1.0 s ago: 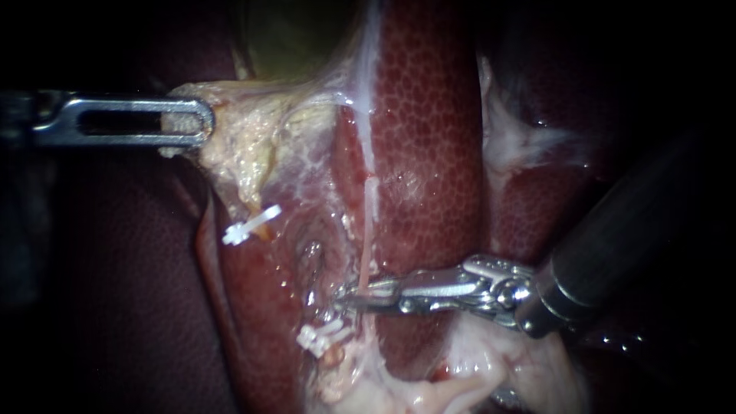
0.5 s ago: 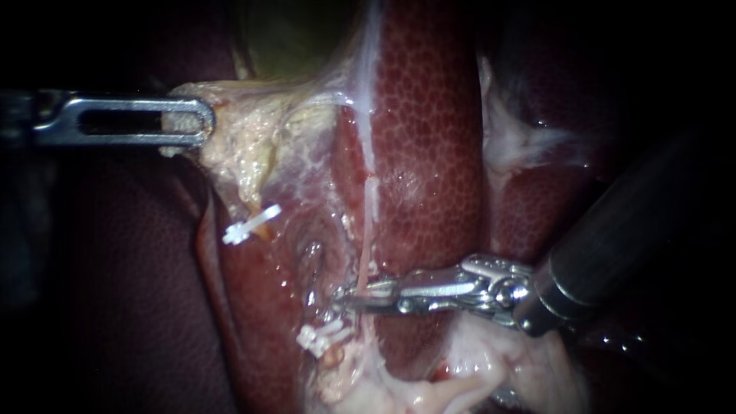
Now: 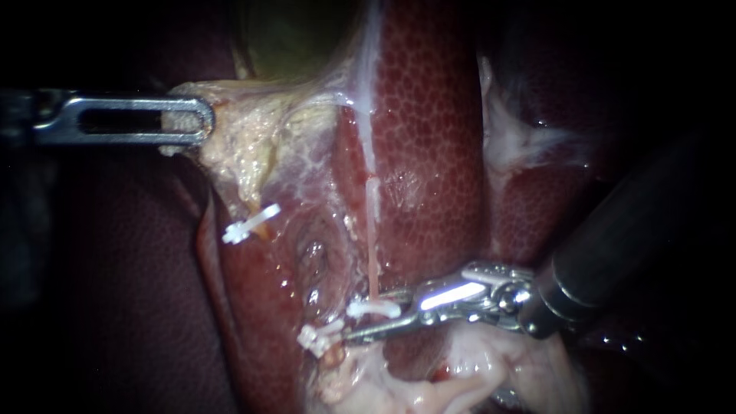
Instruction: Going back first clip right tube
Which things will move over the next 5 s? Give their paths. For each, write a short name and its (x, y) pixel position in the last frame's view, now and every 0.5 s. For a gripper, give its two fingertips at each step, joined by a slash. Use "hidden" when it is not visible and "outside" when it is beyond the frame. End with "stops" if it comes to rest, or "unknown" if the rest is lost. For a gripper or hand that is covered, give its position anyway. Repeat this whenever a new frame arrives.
white surgical clip: (374, 308) (398, 294) (395, 295) (391, 297) (382, 302) (373, 307) (371, 302) (370, 298) (371, 303) stops
right gripper: (348, 297)/(343, 338) (389, 284)/(390, 322) (385, 283)/(387, 323) (380, 284)/(381, 326) (365, 291)/(362, 333) (350, 298)/(342, 341) (351, 287)/(342, 328) (363, 273)/(351, 312) (393, 266)/(383, 311) (451, 231)/(450, 289) (452, 210)/(454, 277)

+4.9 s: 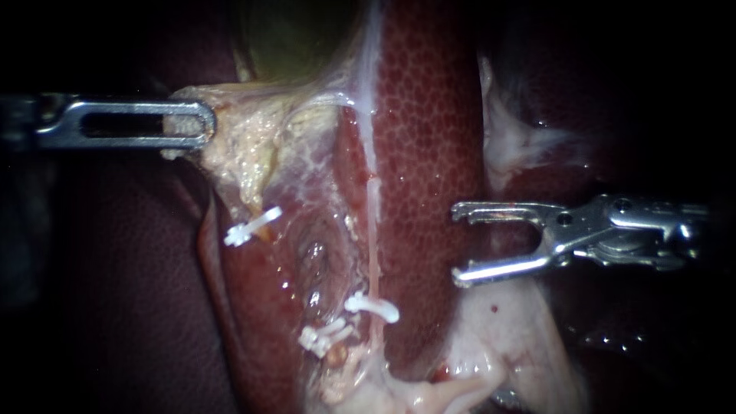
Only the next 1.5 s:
green gallbladder with pale neck: (276, 94) (278, 97) (298, 100) (309, 96)
left gripper: (215, 125)/(208, 133) (219, 127)/(212, 135) (260, 151)/(253, 160) (300, 162)/(292, 171)

